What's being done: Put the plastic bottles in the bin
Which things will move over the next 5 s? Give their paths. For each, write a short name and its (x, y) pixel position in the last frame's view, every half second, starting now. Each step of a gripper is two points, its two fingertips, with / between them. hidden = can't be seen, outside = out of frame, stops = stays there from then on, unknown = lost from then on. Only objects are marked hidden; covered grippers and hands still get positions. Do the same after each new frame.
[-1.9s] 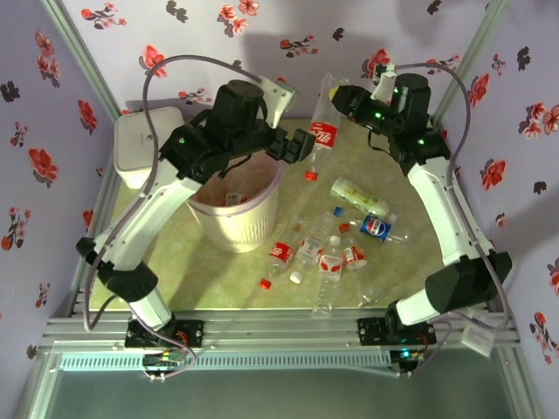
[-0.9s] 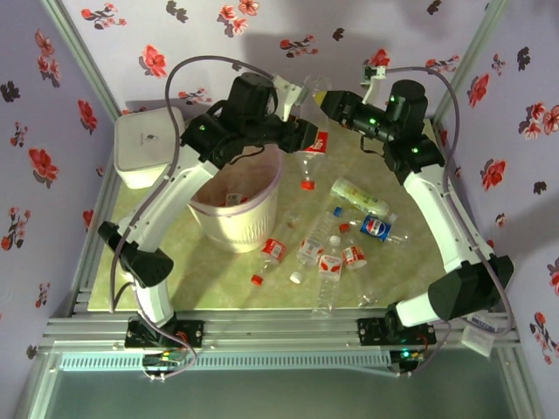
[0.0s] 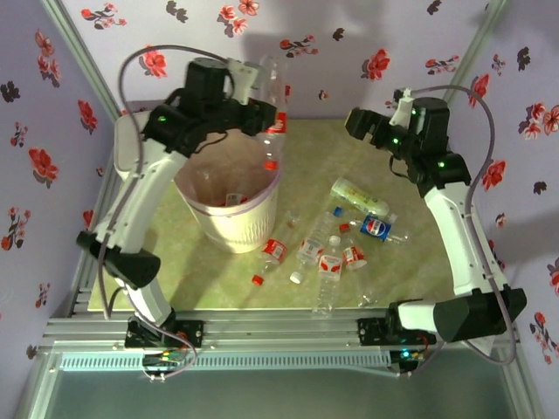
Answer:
large Coca-Cola bottle: (273, 113) (251, 155) (234, 187) (241, 180) (240, 175) (241, 172) stops
red-capped bottle with orange-red label: (357, 265) (357, 265) (357, 265) (357, 265) (357, 265) (358, 264) (360, 257) (356, 228) (328, 157) (313, 124) (306, 124)
white plastic bin: (231, 188) (232, 189) (234, 187) (240, 174) stops
robot's left gripper: (263, 108)/(275, 112) (224, 142)/(235, 147) (230, 184)/(238, 189) (237, 170)/(247, 174) (222, 158)/(253, 168) (211, 142)/(245, 155) (211, 146)/(245, 159) (237, 143)/(271, 160) (275, 147)/(303, 164) (297, 146)/(323, 160) (294, 134)/(321, 147)
robot's right gripper: (351, 117)/(375, 126) (359, 158)/(386, 168) (374, 199)/(402, 214) (370, 214)/(395, 229) (344, 252)/(370, 262) (343, 246)/(367, 255) (350, 241)/(367, 248) (352, 206)/(367, 214) (331, 134)/(337, 145) (319, 102)/(320, 113) (313, 101)/(313, 112)

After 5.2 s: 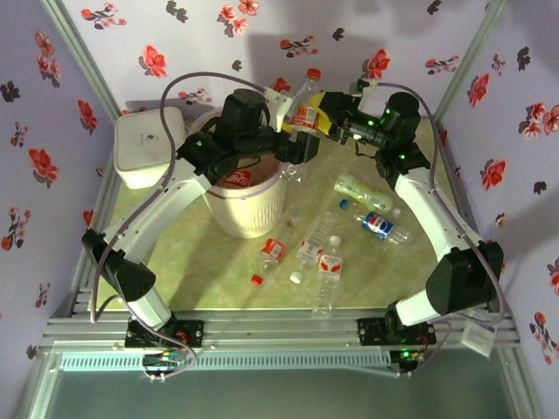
red-capped bottle with orange-red label: (302, 126) (301, 127) (267, 124) (243, 144) (251, 170) (255, 171) (264, 173) (270, 171) stops
robot's left gripper: (291, 129)/(317, 140) (294, 130)/(310, 137) (252, 122)/(269, 128) (233, 151)/(248, 159) (237, 168)/(257, 186) (239, 147)/(255, 157) (258, 166)/(262, 167) (256, 162)/(259, 163) (246, 151)/(271, 159) (236, 139)/(266, 151) (230, 152)/(260, 164)
robot's right gripper: (311, 102)/(311, 113) (310, 102)/(311, 116) (343, 118)/(352, 137) (342, 152)/(360, 170) (342, 156)/(359, 174) (341, 159)/(359, 177) (340, 168)/(358, 187) (344, 197)/(366, 213) (380, 192)/(403, 211) (385, 195)/(405, 205) (373, 192)/(401, 201)

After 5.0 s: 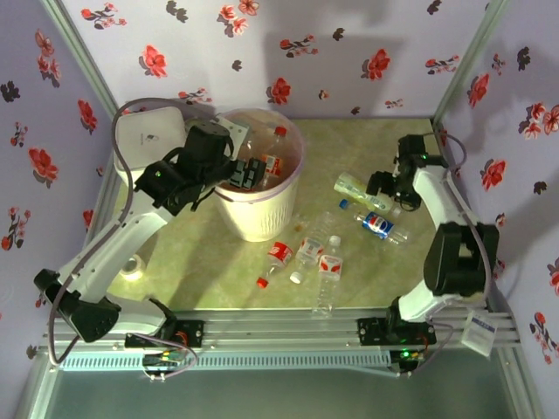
large Coca-Cola bottle: (245, 171) (245, 171) (245, 171) (245, 171) (245, 171) (245, 171) (245, 171) (245, 171) (245, 172) (240, 179) (236, 183)
pale green label bottle: (366, 194) (366, 193) (369, 187) (374, 179) (375, 132) (352, 119) (324, 115) (293, 109) (256, 111) (256, 162) (268, 173)
robot's left gripper: (230, 152)/(260, 164) (231, 146)/(260, 158) (230, 146)/(260, 157) (227, 146)/(258, 157) (240, 136)/(270, 145) (281, 113)/(310, 119) (292, 102)/(314, 107) (294, 99)/(307, 101) (248, 96)/(262, 100) (252, 157)/(264, 162) (263, 162)/(286, 176)
robot's right gripper: (373, 193)/(401, 201) (371, 204)/(399, 204) (371, 197)/(395, 201) (375, 190)/(391, 194) (375, 152)/(389, 159) (315, 129)/(319, 135) (302, 135)/(306, 140) (301, 133)/(309, 139) (333, 137)/(350, 143) (336, 151)/(357, 157) (341, 154)/(362, 162)

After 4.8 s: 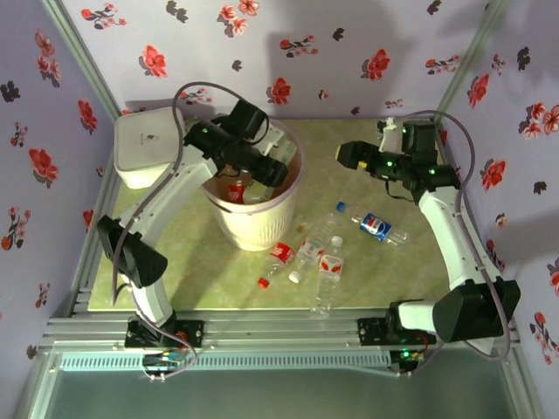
red-capped bottle with orange-red label: (266, 179) (266, 179) hidden hidden (225, 175) (224, 175) (223, 176) stops
pale green label bottle: (269, 172) (267, 174) (265, 184) (254, 185) (243, 183) stops
Pepsi bottle: (373, 225) (373, 225) (373, 225) (373, 225) (373, 225) (373, 225) (370, 226) (370, 222) (378, 194) (341, 173) (310, 155)
white plastic bin: (252, 183) (252, 183) (251, 184) (243, 183) (231, 180) stops
robot's left gripper: (264, 168)/(282, 177) (257, 151)/(278, 163) (269, 178)/(276, 181) (267, 180)/(271, 181) (246, 166)/(259, 168) (240, 140)/(267, 149) (228, 141)/(258, 154) (221, 152)/(252, 163) (229, 137)/(261, 150) (260, 131)/(291, 150) (289, 135)/(316, 159)
robot's right gripper: (339, 154)/(359, 161) (340, 157)/(362, 165) (340, 159)/(361, 168) (341, 162)/(363, 171) (363, 186)/(391, 202) (393, 221)/(408, 247) (395, 220)/(400, 247) (398, 219)/(399, 238) (408, 192)/(408, 210) (378, 127)/(384, 140) (328, 125)/(337, 128)

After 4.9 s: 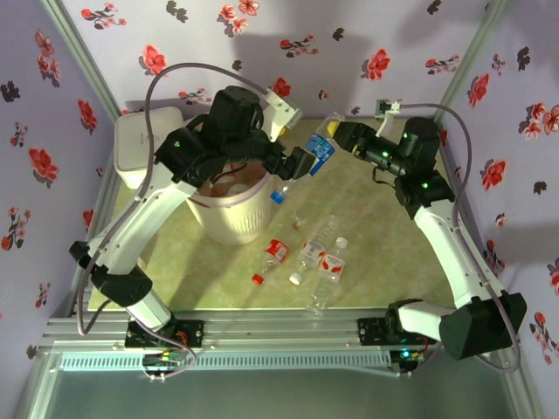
Pepsi bottle: (311, 157) (306, 148) (305, 148) (257, 122) (240, 152) (231, 168) (231, 171) stops
robot's left gripper: (285, 132)/(312, 156) (304, 147)/(323, 164) (306, 148)/(317, 158) (254, 122)/(268, 130) (235, 157)/(249, 162) (221, 142)/(246, 151) (244, 167)/(253, 170) (255, 163)/(264, 166) (245, 156)/(266, 162) (236, 147)/(260, 156) (234, 150)/(259, 159)
robot's right gripper: (332, 127)/(340, 131) (327, 118)/(335, 119) (327, 117)/(337, 117) (343, 124)/(366, 127) (344, 135)/(368, 141) (345, 138)/(369, 144) (343, 142)/(368, 149) (346, 180)/(371, 193) (338, 247)/(361, 260) (328, 254)/(351, 269) (333, 255)/(351, 266)

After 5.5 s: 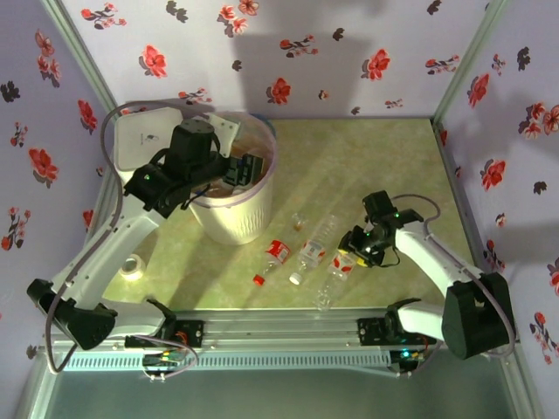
pale green label bottle: (242, 186) (242, 186) (242, 186) (242, 186) (242, 186) (242, 186) (242, 186) (242, 186) (245, 186) (264, 183) (285, 179)
Pepsi bottle: (232, 173) (233, 172) (234, 172) (234, 172) (234, 172) (234, 172) (236, 172) (236, 172) (238, 172) (253, 171) (271, 168)
white-capped bottle with red and white label: (338, 273) (330, 202) (312, 156) (306, 143) (304, 140) (242, 131) (219, 152) (230, 159) (242, 161) (260, 157) (280, 153)
white plastic bin: (227, 178) (227, 178) (227, 178) (227, 178) (227, 178) (227, 178) (227, 178) (227, 178) (228, 179) (242, 177) (259, 174)
robot's left gripper: (233, 149)/(259, 159) (244, 132)/(272, 145) (286, 141)/(314, 156) (298, 142)/(316, 153) (296, 140)/(311, 149) (215, 126)/(232, 132) (213, 158)/(231, 164) (220, 153)/(245, 161) (238, 159)/(251, 165) (251, 156)/(264, 160) (273, 147)/(296, 152)
robot's right gripper: (343, 251)/(355, 259) (343, 173)/(352, 181) (329, 131)/(334, 139) (324, 120)/(328, 128) (322, 112)/(330, 130) (323, 125)/(334, 143) (325, 133)/(338, 150) (324, 137)/(337, 154) (324, 138)/(337, 155) (325, 145)/(340, 162) (340, 159)/(357, 178)

